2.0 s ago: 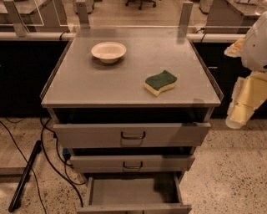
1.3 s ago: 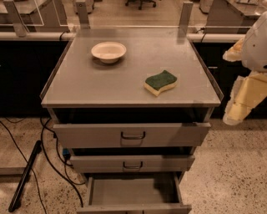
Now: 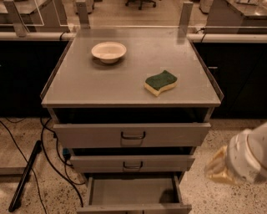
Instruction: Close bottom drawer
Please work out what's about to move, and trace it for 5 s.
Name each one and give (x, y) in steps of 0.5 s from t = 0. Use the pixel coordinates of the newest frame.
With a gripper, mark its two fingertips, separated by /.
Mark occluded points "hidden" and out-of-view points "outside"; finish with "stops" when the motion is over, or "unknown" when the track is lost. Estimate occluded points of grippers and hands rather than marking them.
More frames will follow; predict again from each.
robot gripper: (206, 169)/(207, 175) (201, 201)/(202, 207) (201, 208)/(202, 211) (201, 212)/(203, 212) outside outside (181, 212)/(184, 212) (178, 212)/(181, 212) (177, 212)/(180, 212) outside outside

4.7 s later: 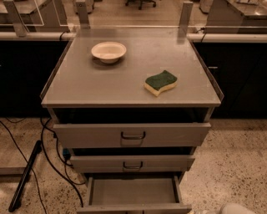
gray drawer with black handle: (134, 195) (134, 195) (134, 195) (134, 195) (134, 195) (134, 195) (134, 194) (134, 192) (133, 190) (133, 187) (133, 185)
robot gripper: outside outside outside outside outside outside outside (160, 204)/(159, 208) (159, 199)/(157, 202) (157, 194)/(156, 197) (156, 189)/(155, 192)

